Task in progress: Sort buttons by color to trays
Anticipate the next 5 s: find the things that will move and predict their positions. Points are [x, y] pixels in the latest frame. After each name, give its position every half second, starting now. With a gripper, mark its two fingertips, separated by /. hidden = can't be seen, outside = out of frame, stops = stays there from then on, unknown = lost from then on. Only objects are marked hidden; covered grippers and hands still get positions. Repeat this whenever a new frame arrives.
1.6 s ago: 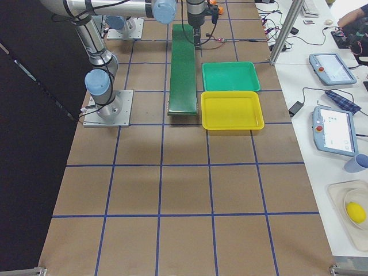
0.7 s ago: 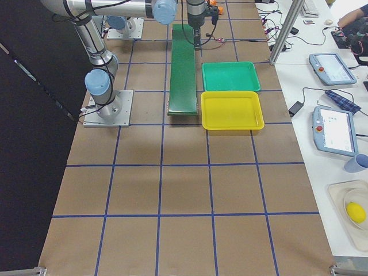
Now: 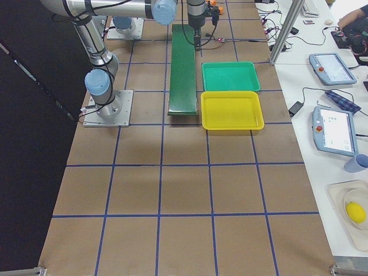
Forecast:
plain orange cylinder: [219, 10] [219, 10] [219, 10] [219, 5] [219, 2] hidden hidden [187, 31] [186, 32] [185, 34] [183, 36]
robot's left gripper: outside outside outside/[212, 4] [215, 9]/[212, 14] [216, 14]/[214, 17] [212, 12]/[208, 14] [198, 23]/[193, 24] [189, 30]/[183, 31] [187, 30]/[177, 33] [190, 14]/[180, 17] outside

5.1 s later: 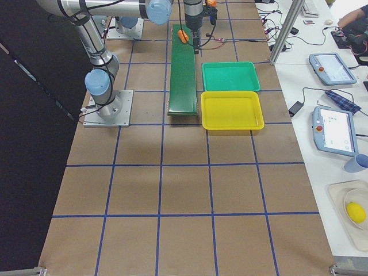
plain orange cylinder: [183, 36] hidden hidden hidden hidden hidden hidden [184, 47] [184, 49] [184, 51] [184, 52]
orange cylinder with white print: [211, 3] [211, 3] [211, 3] [211, 3] [210, 2] [207, 5] [201, 10] [195, 16] [189, 24] [182, 33] [181, 36]
robot's left gripper: outside outside outside/[209, 3] [210, 4]/[208, 9] [210, 6]/[208, 9] [212, 1]/[210, 4] [206, 8]/[202, 10] [194, 23]/[188, 24] [189, 32]/[182, 33] [193, 22]/[183, 25] [199, 8]/[190, 10]
robot's right gripper: [195, 42]/[197, 54] [189, 51]/[191, 62] [183, 57]/[188, 68] [177, 67]/[190, 75] [177, 79]/[192, 83] [175, 86]/[191, 87] [172, 90]/[187, 89] stops

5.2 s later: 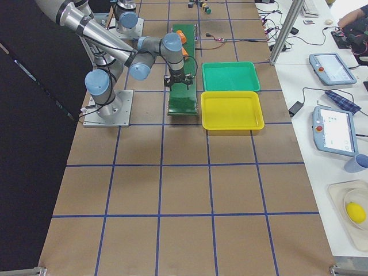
plain orange cylinder: [184, 53] [184, 55] [185, 57] [185, 59] [185, 61] [185, 63] [185, 65] [185, 67] [185, 69] [186, 71] [185, 73]
orange cylinder with white print: [181, 37] [182, 38] [182, 40] [182, 42] [183, 43] [183, 45] [183, 47] [183, 48] [183, 50] [183, 52] [183, 54]
green push button: [207, 9] [207, 9] [207, 9] [206, 8] [203, 6] [200, 4] [193, 11] [185, 20] [185, 27] [186, 34] [186, 38]
robot's left gripper: [203, 4]/[195, 7] [209, 5]/[200, 7] [208, 8]/[199, 10] [207, 12]/[200, 14] [205, 10]/[201, 11] [198, 6]/[193, 7] [190, 17]/[185, 18] [185, 29]/[180, 30] [189, 27]/[180, 30] [202, 5]/[193, 8] outside

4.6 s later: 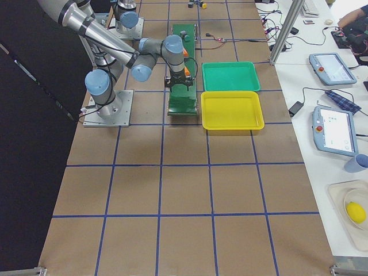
plain orange cylinder: [186, 71] [185, 74] [185, 76] [185, 78] [184, 81] [184, 84] [183, 86] [183, 87] stops
orange cylinder with white print: [183, 52] [183, 55] [183, 57] [183, 60] [183, 62] [183, 64] [184, 66] [184, 67] [184, 69] [185, 71] [185, 74]
green push button: [186, 36] [186, 38] [186, 40] [186, 42] [186, 44] [186, 46] [186, 48] [186, 49] [186, 51] [186, 52] hidden
yellow push button: [203, 5] [203, 5] [203, 5] [203, 5] [203, 2] [198, 8] [193, 18] [188, 29] [186, 34] [186, 35] [186, 37]
robot's left gripper: outside/[198, 3] outside/[200, 1] [201, 3]/[197, 7] [201, 7]/[197, 10] [200, 7]/[198, 8] [199, 8]/[196, 9] [187, 21]/[184, 22] [185, 31]/[181, 32] [193, 20]/[183, 24] [195, 6]/[188, 10] [194, 5]/[185, 7]

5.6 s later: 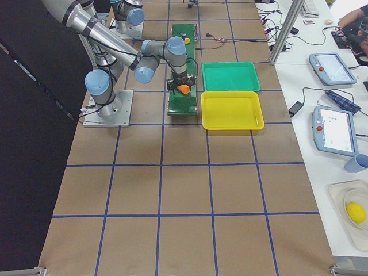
plain orange cylinder: [183, 89] [184, 90] [185, 91] [186, 92] [186, 93] [186, 94] [186, 96] [187, 98] [187, 100] [188, 102] [188, 104]
orange cylinder with white print: [185, 77] [186, 80] [186, 83] [186, 85] [187, 86] [187, 87] [188, 87] [188, 87] [188, 87] [187, 90] [186, 92]
dark push button: [190, 5] [191, 4] [192, 3] [194, 2] [195, 6] [188, 19] [185, 27] [184, 31] hidden hidden hidden
robot's left gripper: [192, 7]/[182, 6] [191, 7]/[182, 7] [192, 9]/[185, 9] [194, 6]/[189, 7] [198, 9]/[192, 10] [193, 23]/[188, 23] [187, 32]/[178, 32] [196, 16]/[185, 19] [198, 1]/[189, 4] outside [197, 1]/[189, 3]
robot's right gripper: [174, 94]/[189, 91] [177, 94]/[192, 90] [180, 94]/[195, 91] [180, 94]/[195, 91] [179, 93]/[195, 91] [179, 93]/[194, 91] [179, 93]/[194, 91] [179, 93]/[194, 91] [179, 91]/[194, 88] [180, 90]/[195, 86] [178, 86]/[193, 83]

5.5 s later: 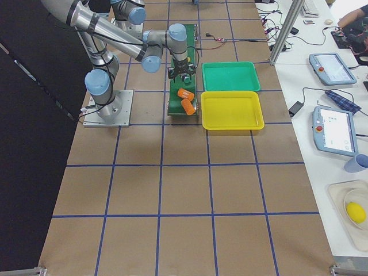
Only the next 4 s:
plain orange cylinder: [188, 106] [189, 119] [190, 131] [195, 135] [199, 138] stops
orange cylinder with white print: [186, 95] [185, 97] [185, 100] [186, 101] [187, 103] [188, 104] [189, 106] [190, 108] [189, 111]
green push button: [186, 78] [185, 80] [185, 81] [187, 83] [190, 84] [201, 83] [211, 83] [216, 83] [214, 83]
yellow push button: [186, 58] [186, 60] [186, 62] hidden hidden hidden hidden [186, 71] [186, 73]
robot's left gripper: [195, 5]/[190, 6] [197, 0]/[194, 1] [200, 2]/[197, 2] [193, 16]/[189, 17] [189, 30]/[185, 31] [192, 26]/[181, 29] [200, 7]/[190, 11] outside outside
robot's right gripper: [175, 84]/[190, 81] [175, 80]/[189, 77] [175, 83]/[189, 80] [176, 87]/[187, 85] [186, 86]/[192, 85] [208, 80]/[214, 79] [217, 77]/[223, 76] [213, 77]/[225, 74] [204, 76]/[218, 73]

